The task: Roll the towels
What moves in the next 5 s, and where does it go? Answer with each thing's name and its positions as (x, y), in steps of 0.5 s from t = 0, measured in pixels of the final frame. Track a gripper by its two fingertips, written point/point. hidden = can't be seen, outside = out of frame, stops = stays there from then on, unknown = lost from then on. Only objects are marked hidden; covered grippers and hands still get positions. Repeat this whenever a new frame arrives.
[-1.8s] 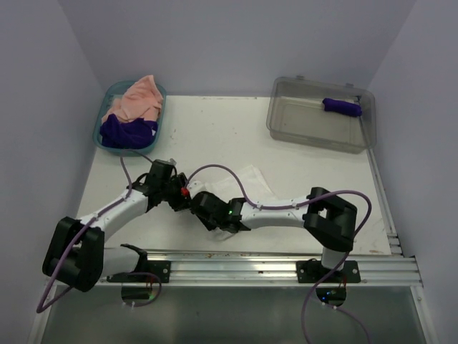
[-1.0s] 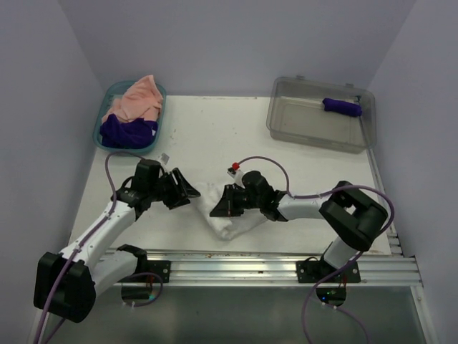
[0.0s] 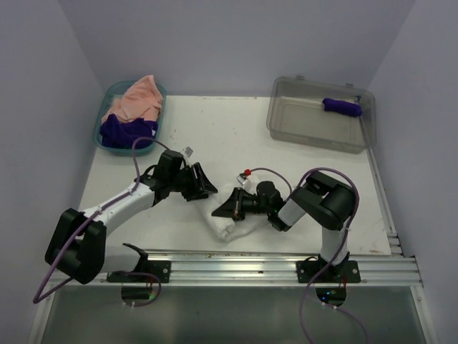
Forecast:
white towel: (237, 206) (241, 205) (242, 204) (243, 203) (245, 203) (249, 204) (252, 203) (254, 202) (255, 202) (252, 200) (235, 197)
robot's left gripper: (208, 195)/(217, 191) (214, 196)/(222, 192) (215, 196)/(223, 192) (214, 196)/(222, 192) (210, 192)/(220, 188) (222, 198)/(231, 194) (227, 200)/(236, 196) (227, 200)/(236, 197) (227, 199)/(237, 195) (219, 193)/(231, 189) (171, 179)/(183, 172)
robot's right gripper: (212, 215)/(213, 215) (217, 211)/(226, 212) (219, 228)/(235, 218) (231, 223)/(232, 223) (237, 226)/(238, 226) (239, 225)/(239, 225) (240, 217)/(254, 215) (225, 224)/(236, 214) (232, 223)/(245, 213) (240, 217)/(242, 216) (213, 214)/(216, 212)

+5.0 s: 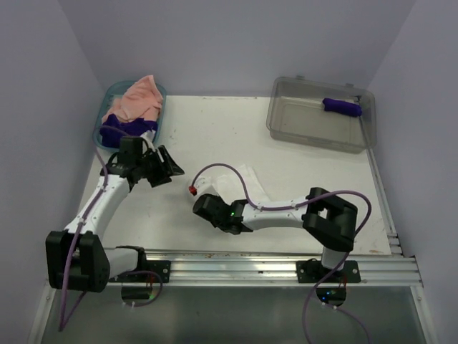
white towel: (233, 197) (201, 211) (210, 210) (214, 210) (216, 210) (216, 208) (217, 206) (222, 201) stops
robot's left gripper: (171, 179)/(183, 172) (150, 189)/(163, 180) (160, 189)/(172, 182) (188, 193)/(198, 188) (198, 192)/(208, 186) (202, 191)/(211, 186) (202, 191)/(211, 186) (197, 186)/(210, 180) (189, 179)/(205, 173) (199, 184)/(213, 179) (206, 184)/(219, 178)
robot's right gripper: (213, 214)/(216, 212) (192, 223)/(194, 222) (201, 218)/(203, 219) (204, 217)/(206, 218) (208, 212)/(212, 214) (206, 211)/(222, 202) (207, 229)/(216, 214) (221, 213)/(222, 213) (219, 206)/(220, 206) (221, 203)/(221, 203) (224, 200)/(226, 200)

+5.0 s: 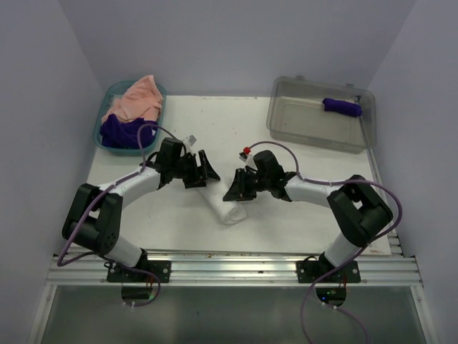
white towel: (223, 199) (226, 197) (228, 196) (228, 194) (230, 188) (233, 183) (234, 181) (234, 175) (230, 178) (222, 187) (216, 197)
robot's left gripper: (206, 184)/(219, 178) (209, 185)/(222, 179) (210, 185)/(222, 179) (210, 185)/(222, 179) (209, 185)/(222, 180) (209, 187)/(222, 181) (208, 187)/(222, 181) (207, 185)/(221, 180) (205, 178)/(218, 173) (197, 175)/(211, 169) (196, 178)/(209, 172)
robot's right gripper: (225, 200)/(227, 200) (235, 198)/(248, 194) (218, 209)/(230, 198) (222, 208)/(235, 193) (228, 197)/(240, 184) (229, 198)/(240, 184) (228, 196)/(237, 181) (233, 185)/(237, 180) (228, 181)/(231, 179) (222, 189)/(226, 186) (217, 199)/(221, 198)

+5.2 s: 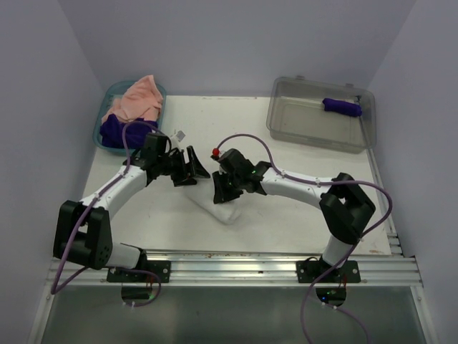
white towel: (213, 201) (213, 201) (215, 201) (215, 201) (215, 200) (216, 198) (221, 193) (230, 192) (232, 189) (241, 183) (269, 154)
robot's left gripper: (197, 182)/(209, 176) (201, 184)/(213, 177) (202, 184)/(213, 177) (202, 184)/(213, 178) (201, 184)/(212, 177) (197, 182)/(209, 175) (182, 169)/(195, 161) (194, 181)/(207, 174) (206, 191)/(216, 185) (213, 187)/(223, 182) (202, 173)/(213, 169)
robot's right gripper: (216, 202)/(219, 201) (217, 199)/(222, 197) (217, 203)/(233, 192) (219, 210)/(233, 197) (218, 213)/(231, 199) (219, 207)/(225, 201) (232, 202)/(239, 196) (241, 200)/(248, 195) (238, 200)/(245, 196) (243, 200)/(250, 196) (276, 172)/(285, 169)

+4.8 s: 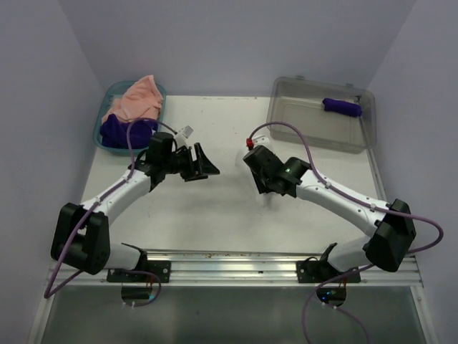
white towel: (258, 173) (290, 124) (320, 111) (321, 114) (308, 112) (304, 106) (303, 102) stops
robot's left gripper: (208, 176)/(218, 171) (200, 173)/(211, 168) (198, 172)/(210, 167) (198, 171)/(209, 166) (199, 171)/(210, 165) (198, 170)/(210, 164) (196, 171)/(208, 164) stops
robot's right gripper: (264, 183)/(272, 180) (296, 129)/(306, 129) (310, 116)/(317, 120) (307, 112)/(311, 119) (298, 107)/(299, 115) (293, 102)/(294, 109) (289, 101)/(290, 108) (295, 103)/(295, 110) (294, 98)/(295, 106) (291, 99)/(292, 107) (289, 94)/(291, 113)

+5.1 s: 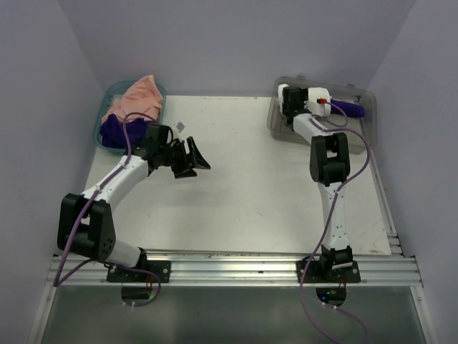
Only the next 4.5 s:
robot's right gripper: (289, 94)/(291, 113) (283, 89)/(288, 107) (282, 85)/(288, 103) (281, 92)/(287, 110) (283, 94)/(289, 112) (281, 95)/(289, 113) (286, 94)/(295, 111) (289, 92)/(301, 108) (290, 89)/(303, 105) (288, 94)/(300, 108)

